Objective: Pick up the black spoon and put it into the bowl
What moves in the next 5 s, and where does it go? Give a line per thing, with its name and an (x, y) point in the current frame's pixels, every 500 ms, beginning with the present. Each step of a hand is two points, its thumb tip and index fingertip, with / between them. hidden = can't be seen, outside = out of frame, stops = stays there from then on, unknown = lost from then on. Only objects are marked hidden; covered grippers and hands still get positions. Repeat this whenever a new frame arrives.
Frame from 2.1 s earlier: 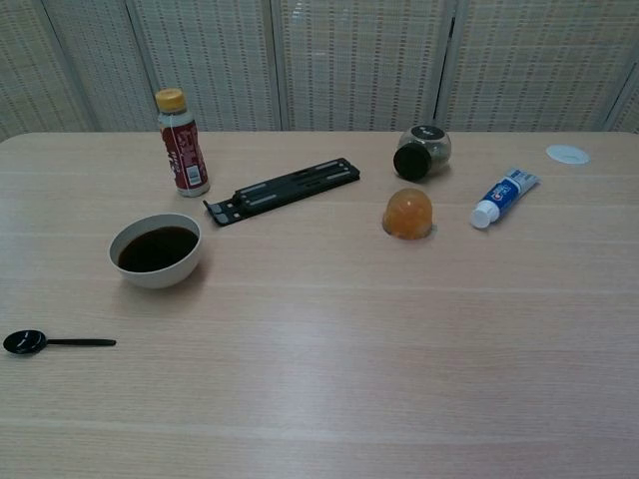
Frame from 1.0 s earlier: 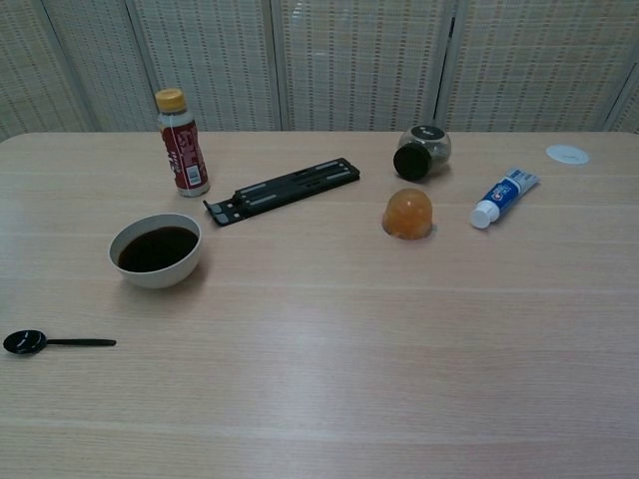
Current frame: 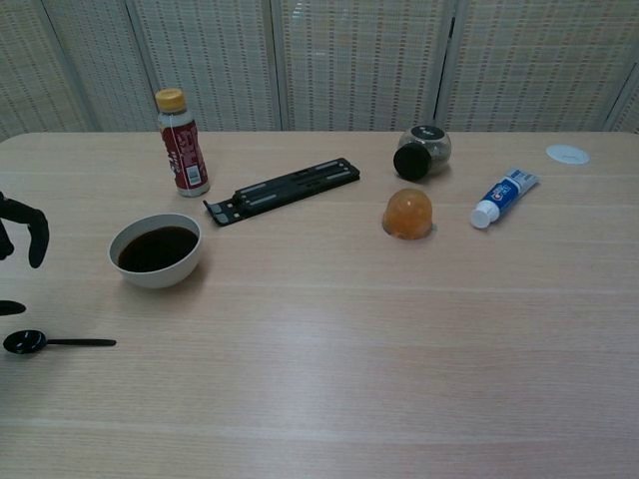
five-fingered robot hand: (23, 308)/(35, 264) (63, 329)/(80, 293) (71, 340)/(85, 314) (76, 345)/(85, 325) (80, 347)/(88, 329) (83, 349)/(91, 334) (87, 355)/(93, 342) (89, 356)/(93, 345) (89, 354)/(91, 348) stops

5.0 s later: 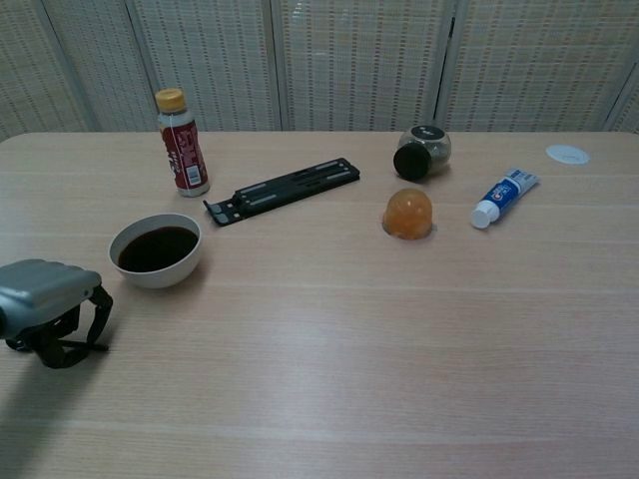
black plastic spoon: (54, 342) (56, 321) (65, 265) (147, 228) (179, 227) (173, 235) (174, 243) (184, 240) (185, 238) (183, 243) (178, 237)
five-fingered robot hand: (87, 349)/(89, 343) (88, 320)/(90, 313) (90, 253)/(93, 245) (164, 212)/(166, 204) (199, 212)/(200, 205) (192, 224)/(193, 217) (192, 235)/(193, 228) (202, 231)/(203, 225) (203, 229)/(204, 222) (201, 234)/(202, 228) (195, 229)/(197, 223)

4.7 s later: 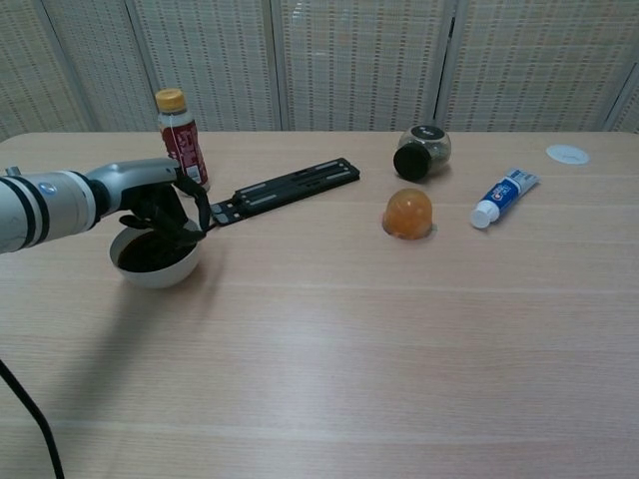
black plastic spoon: (187, 241) (172, 235) (160, 247) (183, 242) (163, 242) (170, 241) (170, 233) (169, 236) (173, 245) (164, 250) (157, 251)
five-fingered robot hand: (204, 235)/(205, 229) (190, 226)/(192, 220) (180, 239)/(181, 234) (202, 236)/(203, 230) (181, 236)/(182, 230) (188, 234)/(189, 228) (189, 224)/(189, 218) (187, 227)/(188, 221) (192, 237)/(201, 208) (129, 204)/(144, 146) outside

